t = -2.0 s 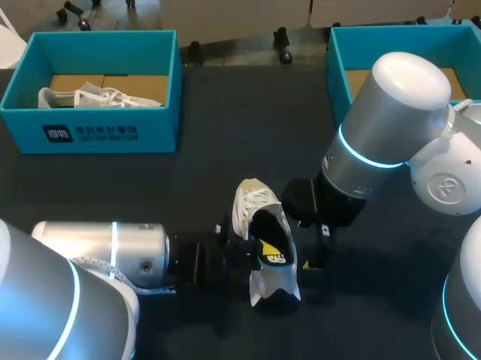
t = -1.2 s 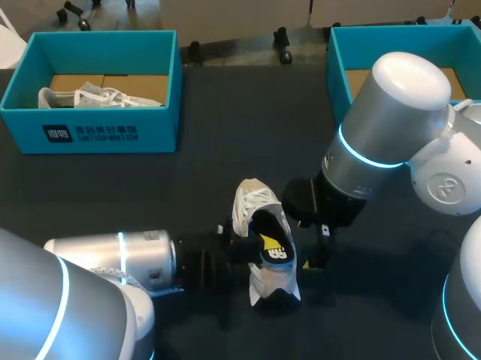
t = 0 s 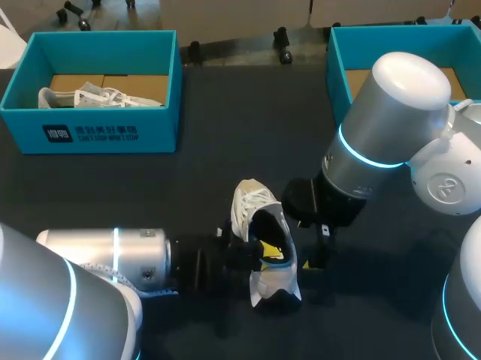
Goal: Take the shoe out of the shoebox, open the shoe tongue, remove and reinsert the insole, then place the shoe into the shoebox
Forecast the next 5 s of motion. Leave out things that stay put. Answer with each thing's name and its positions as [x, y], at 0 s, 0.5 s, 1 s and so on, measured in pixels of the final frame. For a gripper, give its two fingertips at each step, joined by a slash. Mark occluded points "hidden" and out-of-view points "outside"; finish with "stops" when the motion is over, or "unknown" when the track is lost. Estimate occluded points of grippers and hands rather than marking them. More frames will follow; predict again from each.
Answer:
robot's left gripper: [279, 255]/[278, 258] [278, 251]/[277, 253] [280, 246]/[277, 263] [275, 255]/[275, 258] [278, 250]/[277, 253] [274, 240]/[269, 262] [267, 240]/[259, 261] [263, 237]/[251, 260] [254, 234]/[241, 253] [242, 235]/[234, 242] [230, 232]/[229, 232]
robot's right gripper: [308, 267]/[304, 230] [308, 267]/[304, 230] [308, 267]/[304, 230] [308, 267]/[304, 230] [308, 267]/[304, 230] [308, 267]/[304, 230] [308, 267]/[304, 230] [308, 267]/[304, 230] [327, 266]/[319, 228] [358, 263]/[346, 225] [361, 264]/[348, 226]

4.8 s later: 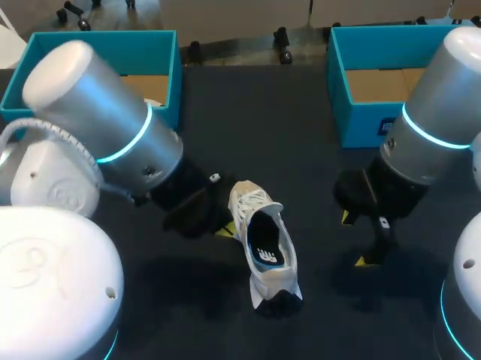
robot's left gripper: [231, 232]/[231, 233] [229, 231]/[228, 232] [230, 236]/[229, 236] [247, 232]/[246, 232] [249, 240]/[248, 240] [245, 252]/[245, 251] [254, 262]/[254, 262] [257, 264]/[256, 264] [259, 266]/[258, 266] [268, 268]/[267, 268] [273, 261]/[272, 261]
robot's right gripper: [360, 264]/[348, 226] [361, 264]/[348, 226] [383, 260]/[369, 223] [398, 265]/[385, 227] stops

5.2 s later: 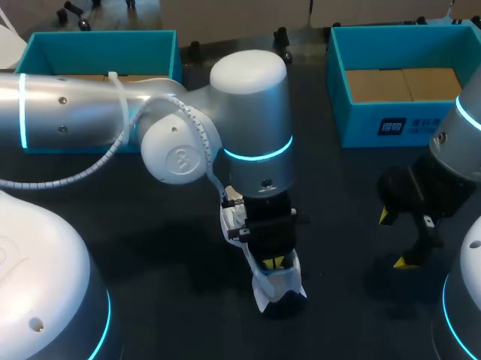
robot's left gripper: [273, 266]/[272, 266] [276, 268]/[275, 268] [272, 260]/[271, 260] [266, 267]/[265, 268] [271, 261]/[271, 262] [260, 268]/[259, 268] [267, 275]/[266, 275] [272, 271]/[271, 271] [266, 279]/[265, 279] [276, 276]/[276, 276] [271, 281]/[270, 282]

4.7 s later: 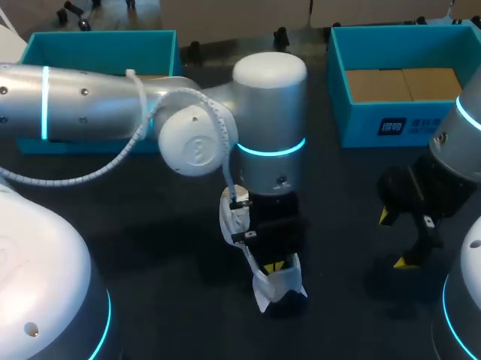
robot's left gripper: [273, 272]/[272, 273] [273, 284]/[272, 285] [271, 278]/[271, 279] [262, 282]/[261, 282] [274, 283]/[273, 283] [276, 273]/[275, 274] [276, 276]/[275, 277] [272, 265]/[271, 265] [271, 256]/[269, 257] [283, 247]/[254, 262] [286, 236]/[250, 255]

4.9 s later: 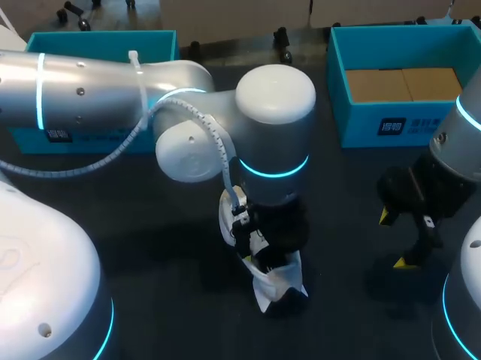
robot's left gripper: [285, 239]/[249, 258] [280, 221]/[244, 241] [273, 195]/[237, 215] [256, 197]/[240, 205] [262, 227]/[249, 233] [269, 239]/[255, 246] [264, 242]/[249, 250] [263, 228]/[248, 237] [251, 196]/[214, 216] [253, 202]/[214, 224] [246, 208]/[222, 244]

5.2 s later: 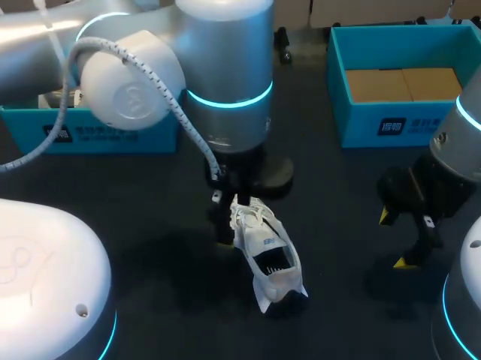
white sneaker: [263, 251] [263, 251] [263, 251] [263, 251] [263, 251] [263, 251] [263, 251] [264, 252] [263, 242] [258, 217] [248, 184]
black insole with white logo: [263, 247] [263, 247] [263, 247] [263, 247] [263, 247] [263, 247] [263, 247] [264, 248] [263, 238] [258, 213] [248, 180]
robot's left gripper: [242, 207]/[228, 246] [246, 226]/[256, 266] [255, 252]/[264, 295] [265, 255]/[275, 298] [276, 263]/[287, 305] [277, 275]/[288, 316] [278, 280]/[289, 321] [282, 285]/[292, 319] [286, 296]/[289, 305] [285, 284]/[288, 293] [268, 229]/[270, 237]

